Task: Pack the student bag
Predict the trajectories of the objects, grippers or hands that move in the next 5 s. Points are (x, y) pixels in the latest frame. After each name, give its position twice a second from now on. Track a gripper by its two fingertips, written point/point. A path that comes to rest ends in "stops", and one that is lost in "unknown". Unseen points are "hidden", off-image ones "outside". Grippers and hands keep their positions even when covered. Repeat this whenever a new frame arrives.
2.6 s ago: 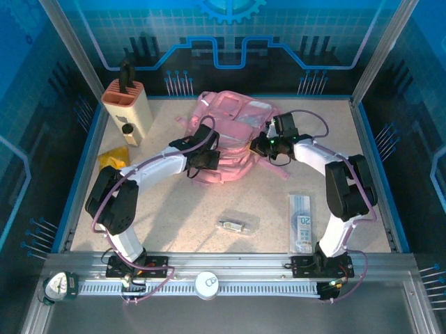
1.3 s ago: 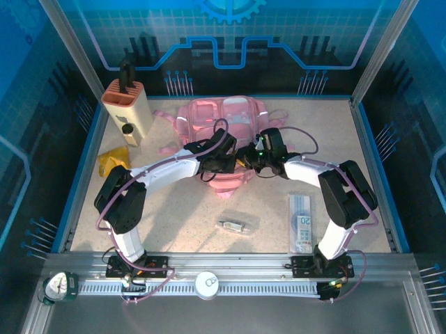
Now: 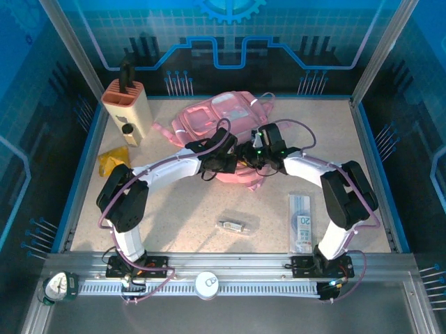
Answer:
clear pack of pen refills: (300, 223) (300, 223) (300, 223) (300, 223) (300, 223) (299, 222) (292, 216) (284, 209) (282, 207) (280, 206) (278, 205)
robot's left gripper: (231, 166)/(231, 166) (217, 168)/(217, 168) (198, 154)/(198, 155) (191, 142)/(191, 142) (186, 150)/(195, 149) (207, 182)/(220, 181) (214, 187)/(227, 185) (214, 187)/(226, 185) (229, 189)/(240, 188) (257, 196)/(263, 195) (263, 201)/(267, 200)
robot's right gripper: (233, 155)/(237, 159) (236, 157)/(236, 157) (237, 154)/(237, 155) (238, 156)/(238, 156) (243, 158)/(254, 161) (273, 197)/(293, 203) (273, 208)/(295, 217) (262, 197)/(281, 206) (271, 184)/(287, 193) (281, 202)/(293, 210) (278, 204)/(289, 212)

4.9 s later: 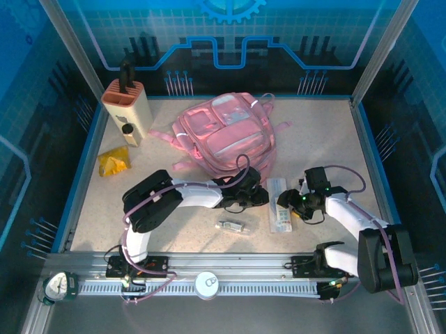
clear pack of pen refills: (279, 205) (275, 205) (274, 204) (277, 192) (276, 185) (275, 181) (271, 177) (262, 171) (244, 154) (233, 143) hidden
robot's left gripper: (263, 200)/(267, 199) (263, 202)/(267, 201) (263, 201)/(267, 200) (251, 176)/(263, 178) (234, 153)/(246, 164) (234, 146)/(242, 154) (238, 148)/(238, 149) (224, 124)/(224, 124) (223, 124)/(223, 124) (223, 126)/(223, 126) (225, 128)/(225, 128)
robot's right gripper: (279, 204)/(291, 211) (273, 205)/(282, 212) (276, 205)/(279, 207) (282, 196)/(283, 197) (281, 188)/(281, 188) (279, 183)/(280, 184) (279, 181)/(279, 182) (263, 174)/(264, 175) (235, 145)/(238, 148) (245, 161)/(251, 163) (237, 158)/(239, 159)

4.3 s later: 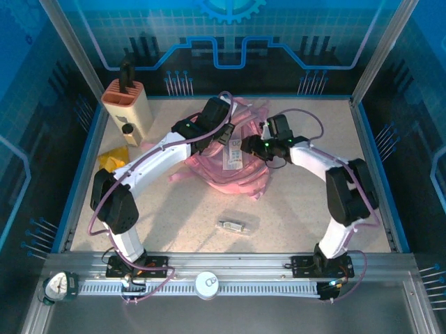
pink backpack: (226, 143) (227, 144) (229, 145) (230, 146) (234, 146) (235, 146) stops
robot's left gripper: (223, 125)/(223, 125) (224, 127)/(224, 127) (228, 130)/(228, 130) (249, 142)/(250, 142) (240, 153)/(253, 151) (193, 171)/(205, 164) (201, 166)/(210, 159) (206, 161)/(207, 159) (207, 156)/(208, 155) stops
robot's right gripper: (242, 148)/(250, 152) (238, 169)/(240, 169) (245, 151)/(252, 152) (267, 163)/(286, 163) (271, 172)/(295, 172) (254, 189)/(276, 185) (251, 189)/(272, 185) (251, 189)/(272, 185) (231, 185)/(249, 180) (215, 176)/(225, 174) (213, 169)/(220, 167)

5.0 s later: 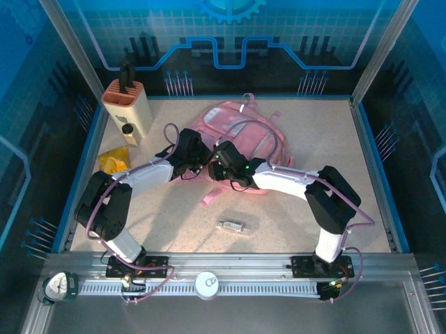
robot's left gripper: (211, 156)/(211, 156) (211, 157)/(211, 156) (212, 157)/(212, 156) (211, 156)/(211, 156) (211, 156)/(211, 156) (210, 155)/(210, 155) (209, 156)/(209, 156) (209, 156)/(209, 155) (207, 150)/(207, 150) (198, 150)/(204, 143) (220, 180)/(225, 173)
robot's right gripper: (213, 169)/(220, 167) (214, 170)/(220, 168) (213, 171)/(221, 169) (214, 170)/(220, 168) (218, 169)/(218, 169) (230, 177)/(230, 177) (233, 184)/(237, 183) (234, 183)/(234, 183) (255, 184)/(255, 184) (239, 191)/(240, 191) (239, 192)/(240, 192)

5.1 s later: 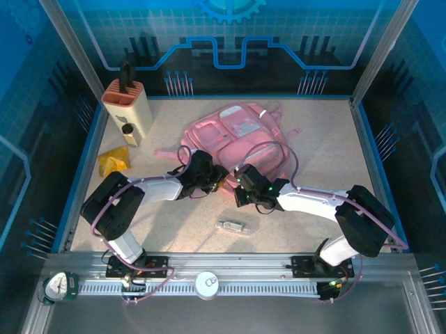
pink backpack: (238, 148) (236, 148) (236, 149) (234, 149) (236, 151) (244, 154) (251, 154) stops
robot's left gripper: (223, 180)/(227, 175) (218, 170)/(218, 170) (213, 168)/(213, 168) (213, 168)/(213, 168) (210, 165)/(210, 165) (210, 151)/(214, 148) (211, 175)/(219, 168) (226, 183)/(233, 175) (229, 181)/(234, 175) (228, 172)/(228, 172) (209, 158)/(209, 157)
robot's right gripper: (240, 192)/(240, 192) (250, 189)/(250, 189) (251, 187)/(252, 187) (249, 186)/(249, 186) (261, 178)/(261, 178) (245, 188)/(246, 188) (244, 189)/(244, 188) (244, 189)/(244, 188) (243, 188)/(244, 188) (244, 186)/(244, 186) (262, 183)/(262, 183)

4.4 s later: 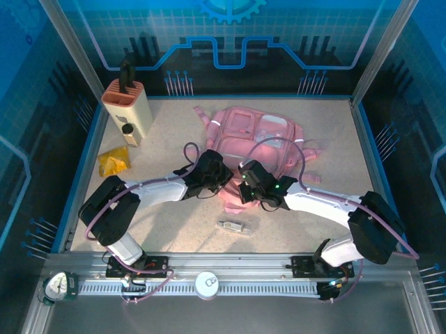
pink backpack: (251, 153) (250, 152) (250, 151) (249, 150) (248, 150) (244, 150) (239, 150) (238, 150) (235, 150) (233, 150) (231, 150)
robot's left gripper: (229, 175)/(230, 175) (209, 160)/(209, 160) (204, 150)/(210, 145) (213, 179)/(223, 169) (226, 177)/(228, 176) (212, 167)/(212, 167) (206, 167)/(206, 166) (196, 172)/(207, 165) (198, 172)/(218, 165) (209, 174)/(234, 169) (207, 172)/(231, 166)
robot's right gripper: (244, 188)/(244, 188) (260, 185)/(260, 185) (247, 187)/(247, 187) (245, 189)/(245, 188) (245, 188)/(245, 188) (253, 180)/(254, 180) (257, 179)/(259, 178) (242, 165)/(253, 166) (239, 164)/(242, 165) (238, 160)/(238, 160) (238, 158)/(238, 158)

